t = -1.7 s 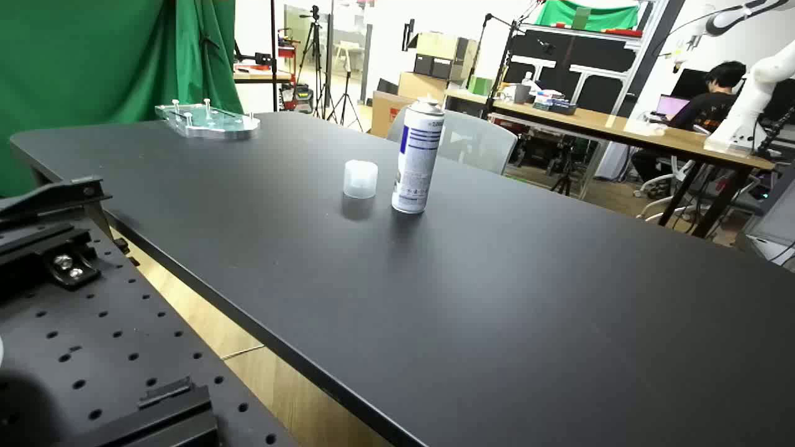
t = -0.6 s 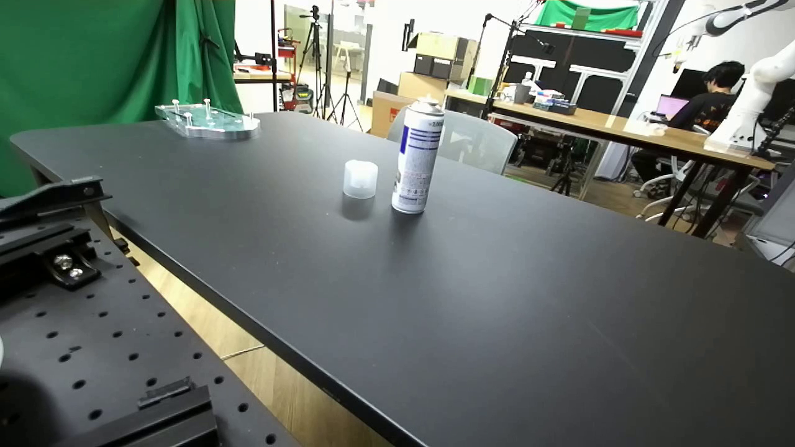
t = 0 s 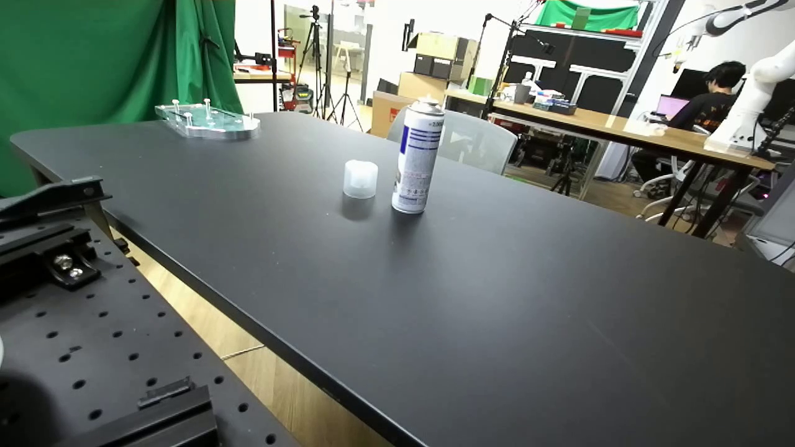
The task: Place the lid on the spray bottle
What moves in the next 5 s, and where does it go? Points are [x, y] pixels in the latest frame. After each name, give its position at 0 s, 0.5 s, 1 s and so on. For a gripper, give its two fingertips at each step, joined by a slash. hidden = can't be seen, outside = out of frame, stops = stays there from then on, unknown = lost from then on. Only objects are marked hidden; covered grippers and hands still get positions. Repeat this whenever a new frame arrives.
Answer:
gripper: outside outside [399, 25]/[354, 18] [399, 37]/[355, 30] [381, 89]/[341, 77] [391, 122]/[357, 107] [381, 122]/[349, 108] [377, 122]/[342, 109] [377, 125]/[346, 114] [352, 136]/[333, 127] [365, 156]/[354, 138]

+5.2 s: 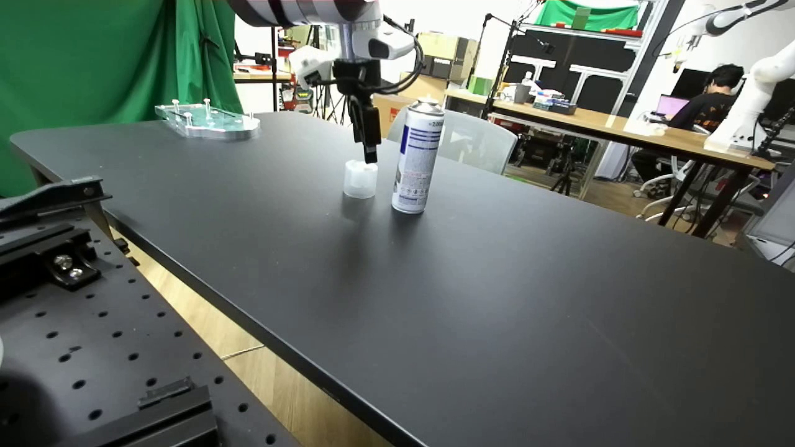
gripper: [371, 162]/[360, 142] [365, 156]/[355, 136] [346, 155]/[336, 133] [344, 157]/[335, 134] [350, 163]/[345, 140] [360, 170]/[358, 148] [364, 172]/[363, 155] [362, 167]/[362, 161] [357, 170]/[357, 156] [351, 164]/[350, 144] [341, 164]/[341, 143]

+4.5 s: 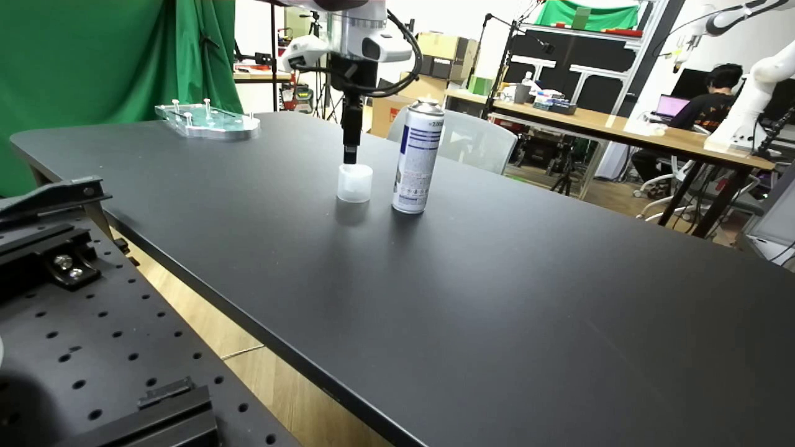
translucent white plastic lid: [354, 183] [354, 183] [354, 183] [354, 182] [354, 182] [356, 175] [364, 141] [372, 107] [392, 74] [412, 49] [423, 59]
gripper: [350, 163]/[350, 143] [342, 165]/[342, 144] [357, 173]/[358, 151] [352, 174]/[352, 152] [354, 184]/[354, 162] [356, 185]/[356, 170] [360, 166]/[358, 152] [378, 114]/[372, 101] [384, 70]/[378, 58] [417, 49]/[413, 37] [427, 52]/[423, 40]

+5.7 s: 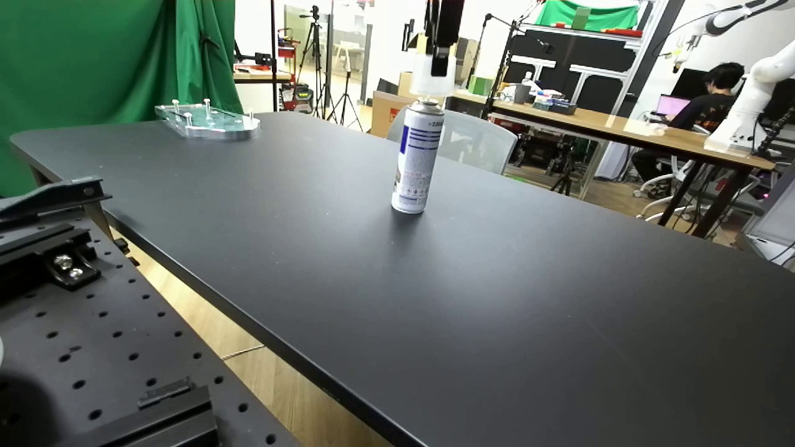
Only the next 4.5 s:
translucent white plastic lid: [434, 76] [427, 85] [424, 89] [424, 88] [427, 85] [429, 83] [430, 85] [430, 91] stops
gripper: [439, 76]/[432, 67] [433, 87]/[427, 78] [428, 91]/[424, 82] [428, 90]/[425, 80] [431, 88]/[428, 78] [434, 84]/[431, 74] [435, 86]/[432, 77] [434, 92]/[432, 82] [437, 86]/[432, 72] [447, 65]/[436, 48]

